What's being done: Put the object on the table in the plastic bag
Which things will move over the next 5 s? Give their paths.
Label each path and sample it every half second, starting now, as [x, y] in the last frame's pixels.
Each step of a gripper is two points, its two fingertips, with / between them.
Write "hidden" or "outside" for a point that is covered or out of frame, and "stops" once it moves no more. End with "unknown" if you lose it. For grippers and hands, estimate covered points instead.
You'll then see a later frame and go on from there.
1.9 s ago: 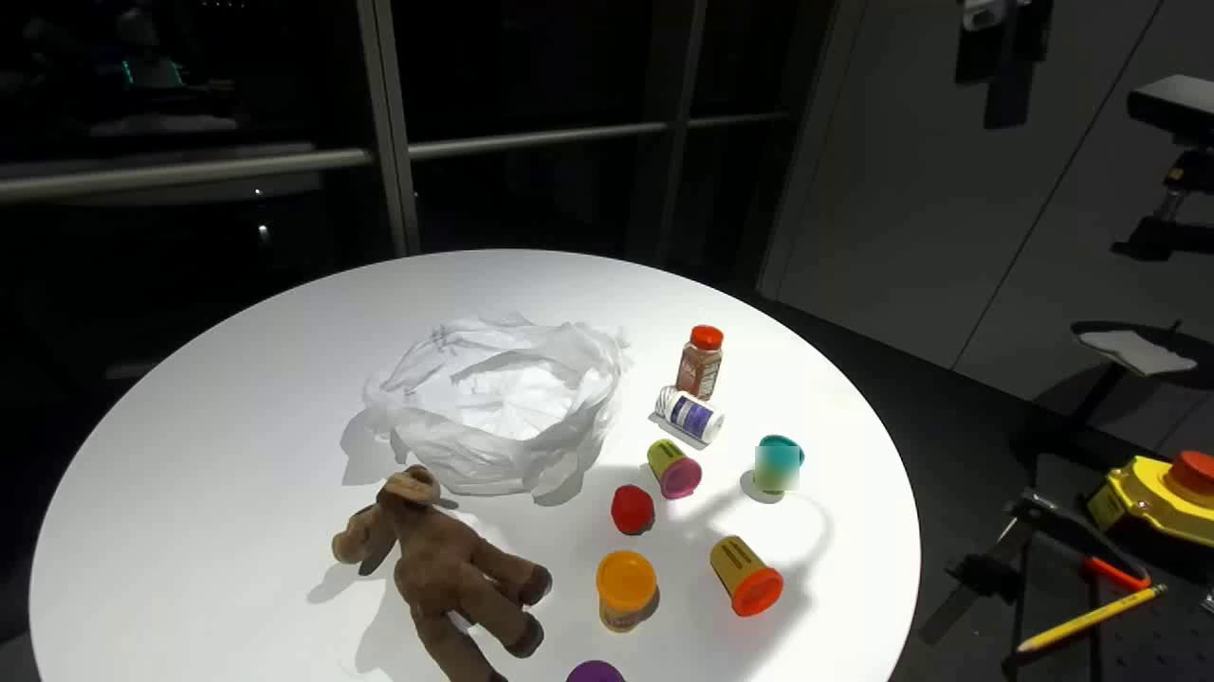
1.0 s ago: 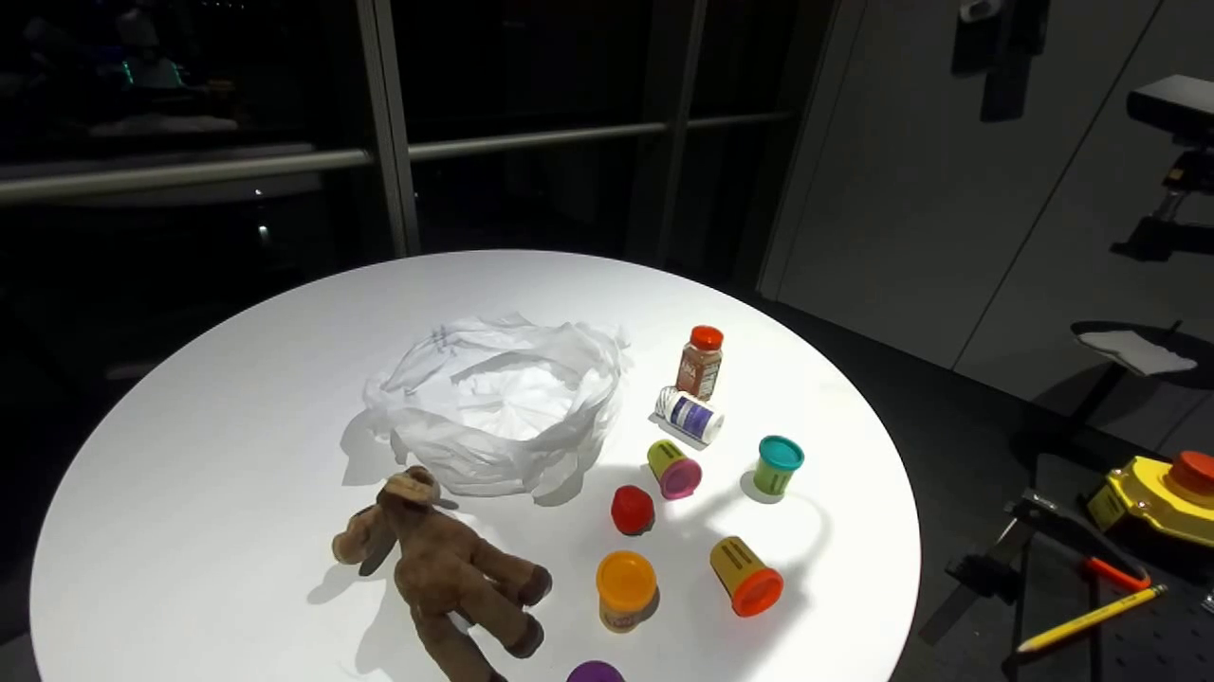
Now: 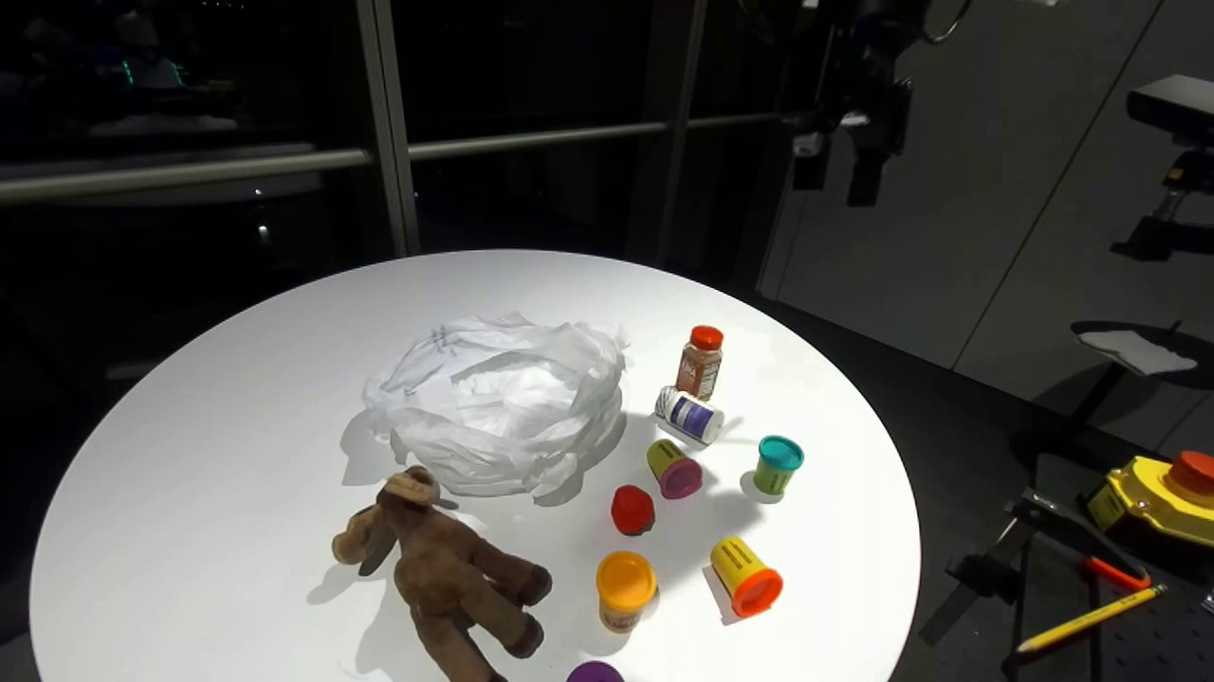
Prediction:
spice jar with red lid: [700, 362] [700, 362] [700, 362] [700, 362] [700, 359] [672, 337] [589, 325] [551, 356] [552, 373] stops
gripper: [859, 207]/[810, 195] [775, 294]/[724, 298] [746, 327]/[700, 335] [732, 343]/[690, 351] [717, 346]/[695, 351] [692, 306]/[669, 311] [606, 284]/[577, 291] [561, 334]/[533, 347] [570, 352]/[541, 368] [579, 302]/[526, 321] [667, 281]/[616, 297]

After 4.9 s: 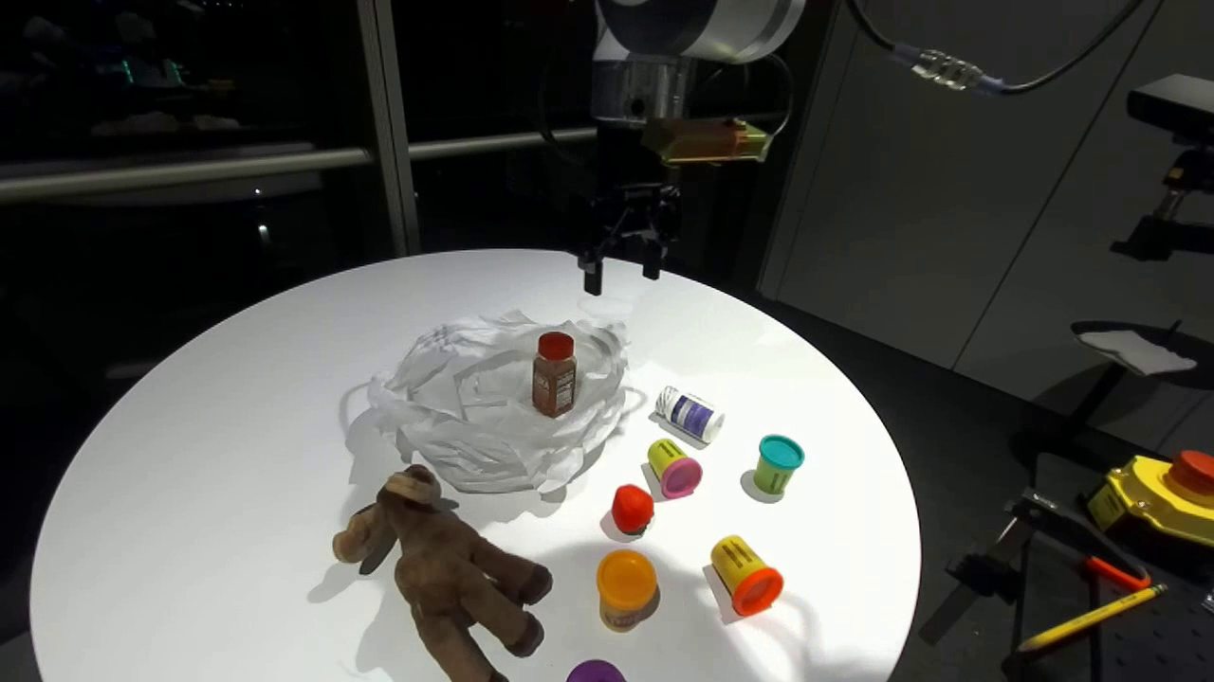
white bottle with purple label: [690, 415] [690, 415] [690, 415] [690, 415] [690, 415] [692, 414] [691, 405] [640, 355] [578, 339] [527, 375] [549, 408]
gripper: [650, 278]/[597, 294] [737, 324]/[698, 342] [737, 382]/[704, 398] [702, 396]/[668, 415] [702, 385]/[669, 405] [715, 402]/[685, 425] [706, 414]/[689, 427] [672, 364]/[654, 375] [580, 346]/[555, 357] [532, 381]/[505, 395] [551, 414]/[527, 428]

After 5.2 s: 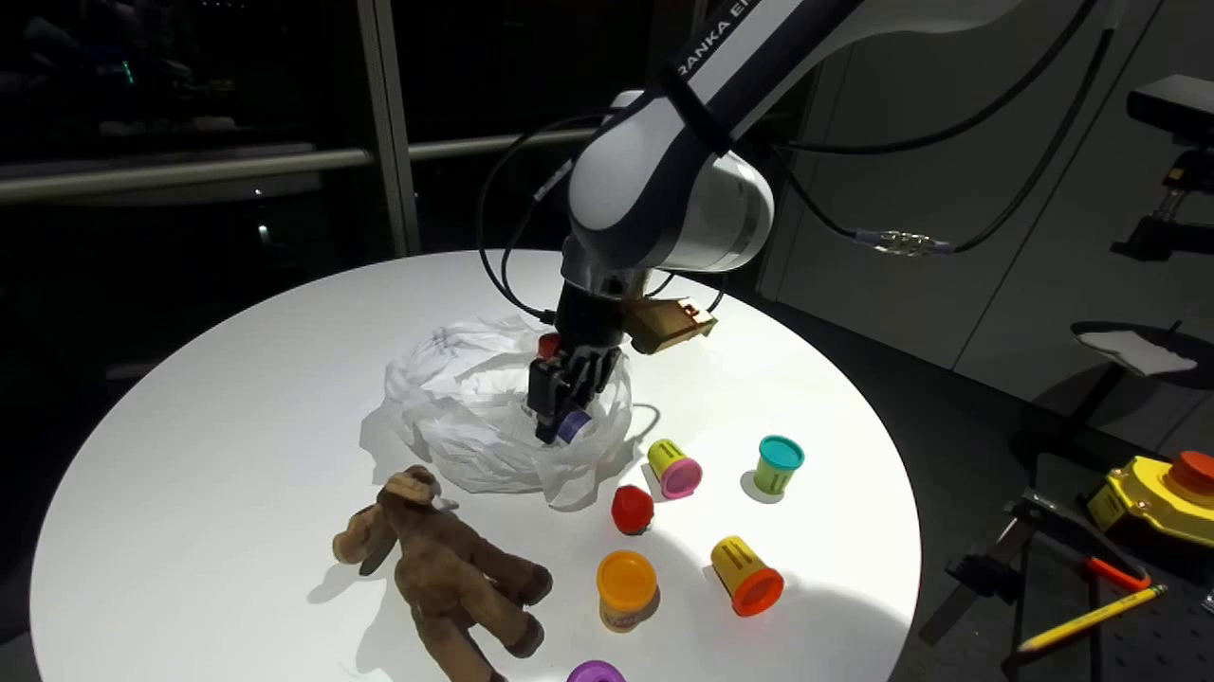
white bottle with purple label: [563, 419] [565, 422] [542, 429] [518, 435] stops
play-dough tub with pink lid: [673, 468] [673, 468] [673, 468] [673, 468] [673, 468] [673, 468] [673, 468] [673, 468] [676, 468] [681, 468] [666, 442]
gripper: [570, 426]/[547, 440] [576, 432]/[553, 445] [541, 416]/[516, 428] [535, 410]/[498, 427] [557, 360]/[505, 373] [650, 354]/[594, 359] [695, 385]/[638, 392] [717, 418]/[659, 427] [726, 448]/[666, 463] [713, 467]/[664, 480] [690, 468]/[663, 475]

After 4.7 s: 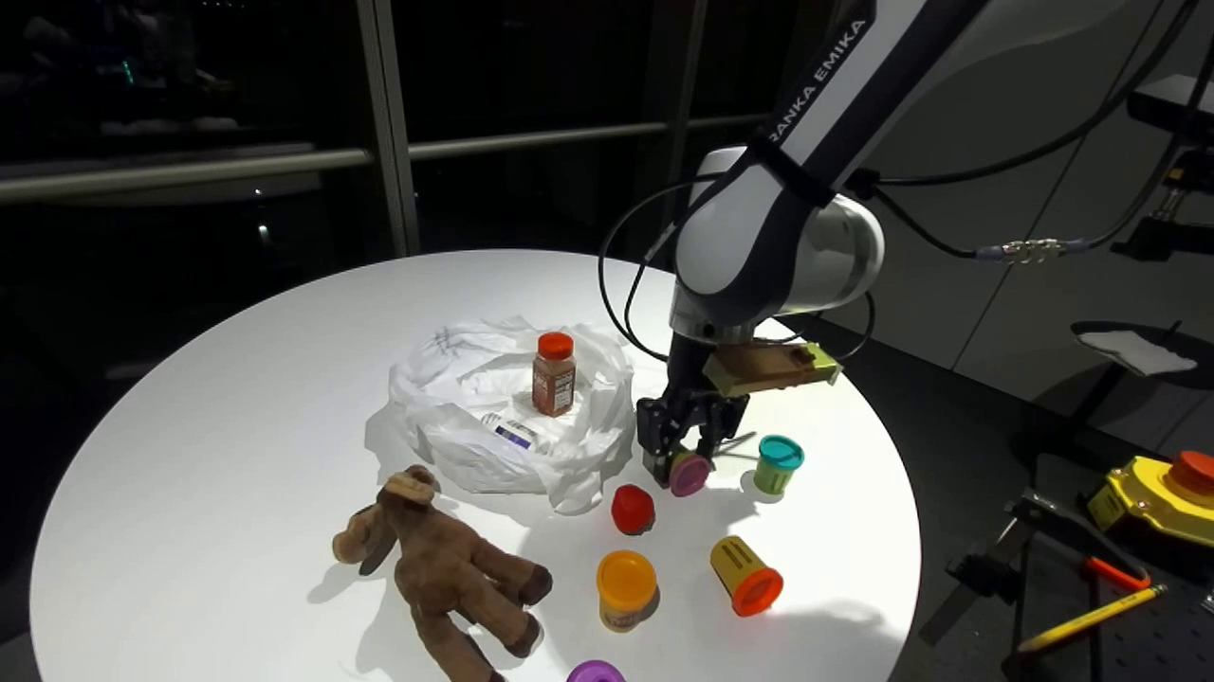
play-dough tub with pink lid: [683, 468] [658, 429] [602, 395] [512, 371] [483, 369] [482, 404] stops
gripper: [702, 469]/[663, 480] [684, 456]/[656, 463] [607, 393]/[576, 401] [518, 368]/[487, 378] [492, 356]/[456, 367] [511, 317]/[452, 329] [592, 261]/[528, 256] [748, 308]/[684, 305] [821, 379]/[754, 383] [817, 402]/[751, 410] [825, 425]/[760, 437]

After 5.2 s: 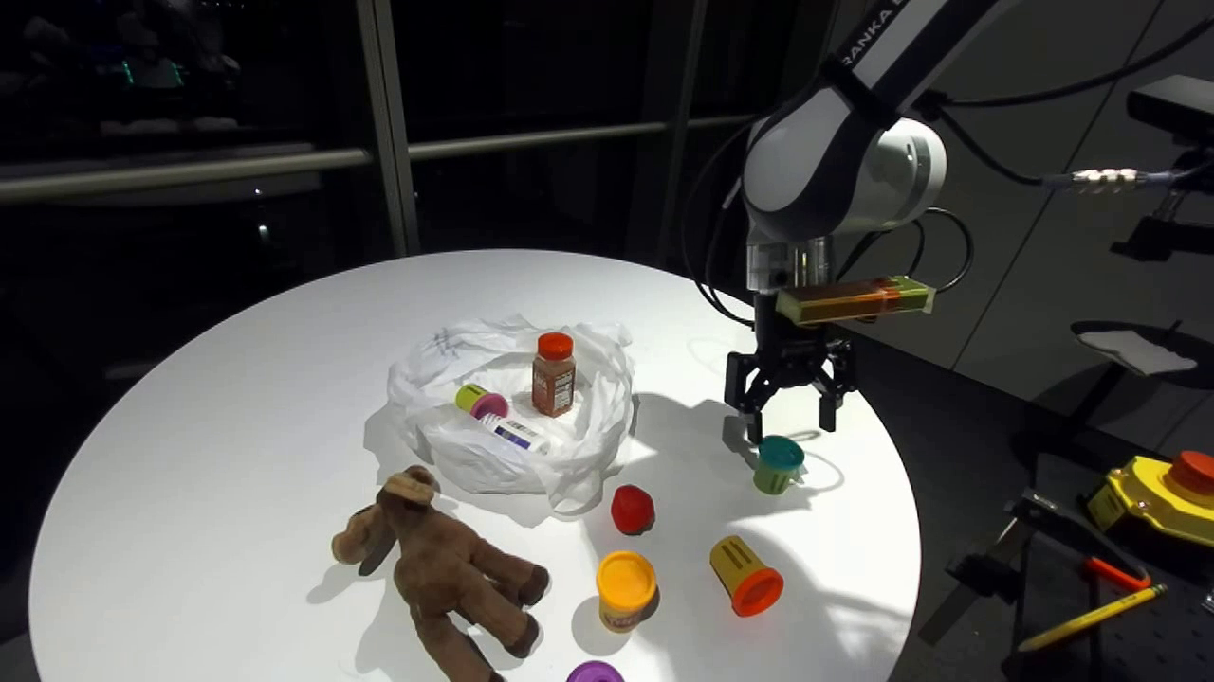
play-dough tub with teal lid: [778, 464] [778, 464] [743, 418] [705, 369] [665, 343] [619, 378] [573, 414] stops
gripper: [827, 430]/[762, 443] [819, 446]/[757, 463] [793, 458]/[758, 468] [767, 417]/[732, 424] [666, 319]/[627, 323] [602, 386]/[563, 394] [594, 411]/[555, 422] [596, 352]/[532, 364] [659, 335]/[588, 344] [783, 432]/[715, 451] [797, 477]/[742, 505]

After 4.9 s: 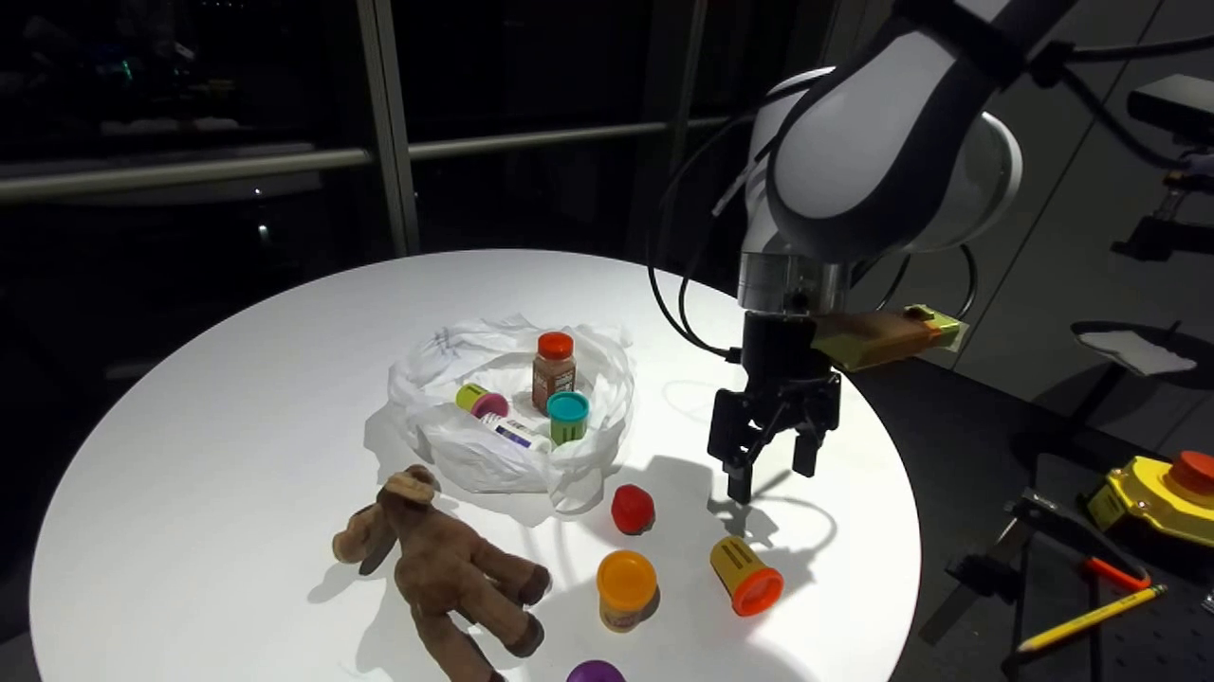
play-dough tub with red-orange lid: [746, 576] [746, 576] [746, 576] [745, 574] [736, 547] [657, 437] [526, 365] [487, 345] [503, 335] [506, 336] [504, 359]
gripper: [802, 474]/[744, 499] [795, 497]/[745, 530] [780, 544]/[729, 584] [754, 560]/[710, 593] [736, 543]/[711, 559] [665, 440]/[638, 449] [516, 341]/[485, 343] [479, 343]/[451, 346] [509, 325]/[485, 330] [508, 327]/[486, 332] [524, 340]/[486, 349]

